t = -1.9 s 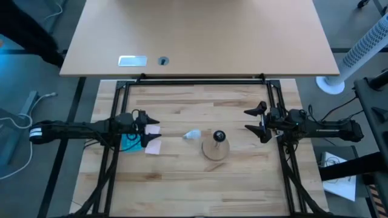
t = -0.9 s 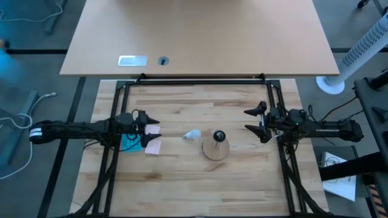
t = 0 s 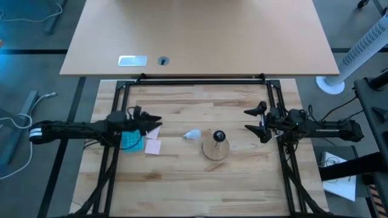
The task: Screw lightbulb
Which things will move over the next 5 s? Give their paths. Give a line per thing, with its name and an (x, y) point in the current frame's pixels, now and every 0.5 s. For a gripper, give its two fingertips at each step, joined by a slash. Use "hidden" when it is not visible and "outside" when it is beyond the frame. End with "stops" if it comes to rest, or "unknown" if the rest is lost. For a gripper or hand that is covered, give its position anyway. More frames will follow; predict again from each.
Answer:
white lightbulb: (193, 134) (193, 134) (193, 134) hidden (193, 134) hidden hidden hidden hidden (196, 119) (199, 102)
robot's left gripper: (162, 118)/(163, 123) (176, 102)/(179, 111) (192, 101)/(199, 113) (196, 124)/(197, 137) (195, 123)/(197, 137) (193, 126)/(195, 139) (192, 128)/(196, 140) (194, 128)/(197, 138) (194, 128)/(197, 137) (193, 110)/(199, 119) (206, 90)/(211, 97)
robot's right gripper: (244, 126)/(243, 112) (244, 126)/(243, 112) (244, 126)/(243, 112) (244, 125)/(243, 111) (244, 125)/(243, 112) (244, 125)/(243, 112) (244, 125)/(243, 112) (244, 125)/(243, 112) (244, 125)/(243, 112) (259, 113)/(256, 99) (254, 76)/(257, 73)

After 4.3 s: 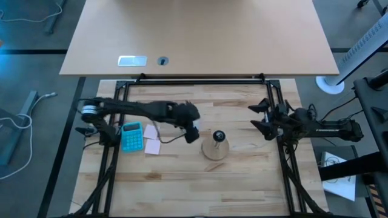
white lightbulb: (194, 125) (198, 109) (202, 92) (203, 84) stops
robot's left gripper: (194, 121)/(198, 130) (203, 97)/(208, 104) (204, 77)/(210, 83) (205, 77)/(211, 82) (204, 76)/(210, 80) (204, 75)/(210, 80) (204, 75)/(210, 80) (204, 75)/(210, 80) (204, 75)/(210, 80) (205, 77)/(210, 82) (205, 78)/(211, 84)
robot's right gripper: (250, 121)/(247, 107) (268, 78)/(266, 76) (239, 74)/(242, 70) (231, 99)/(228, 84) (210, 101)/(213, 87) (200, 97)/(206, 83) (198, 94)/(204, 81) (199, 91)/(203, 82) (199, 90)/(203, 83) (199, 94)/(203, 86) (199, 94)/(203, 86)

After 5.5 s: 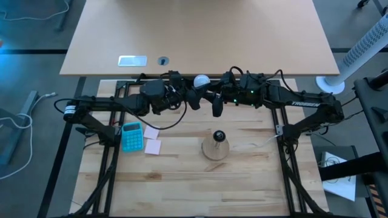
white lightbulb: (202, 85) (204, 84) (223, 76) (245, 76) (243, 97) (238, 110) (235, 119) (226, 127) (222, 130) (221, 129) (218, 130)
robot's left gripper: (205, 78)/(211, 84) (203, 76)/(210, 84) (190, 72)/(196, 81) (185, 64)/(188, 71) (193, 88)/(197, 96) (189, 119)/(192, 135) (195, 119)/(199, 135) (202, 129)/(206, 143) (208, 132)/(213, 146) (210, 127)/(216, 140) (212, 127)/(217, 141)
robot's right gripper: (200, 93)/(202, 88) (201, 92)/(203, 87) (213, 85)/(215, 80) (240, 84)/(239, 78) (243, 104)/(241, 97) (228, 118)/(226, 111) (233, 126)/(230, 119) (222, 135)/(220, 128) (221, 136)/(220, 130) (218, 135)/(217, 129) (216, 135)/(215, 129)

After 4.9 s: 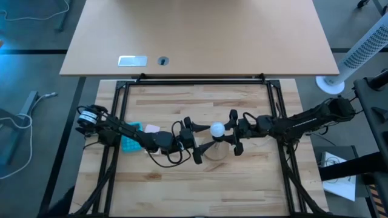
robot's left gripper: (212, 127)/(216, 141) (213, 127)/(217, 141) (214, 125)/(218, 139) (214, 125)/(218, 138) (216, 125)/(219, 139) (219, 126)/(221, 139) (219, 124)/(222, 138) (222, 125)/(224, 139) stops

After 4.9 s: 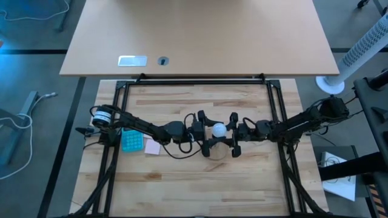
robot's right gripper: (215, 139)/(215, 131) (221, 141)/(220, 130) (237, 138)/(236, 125) (230, 138)/(225, 122) (221, 138)/(215, 125) (223, 137)/(217, 122) stops

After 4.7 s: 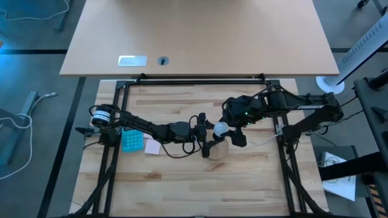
robot's left gripper: (223, 128)/(225, 140) (221, 131)/(222, 142) (220, 131)/(221, 145) (215, 133)/(216, 148) (217, 130)/(219, 144) (219, 130)/(219, 142) (221, 131)/(220, 140) (221, 128)/(221, 140) (222, 130)/(222, 142) (223, 130)/(223, 142) (224, 133)/(224, 139)

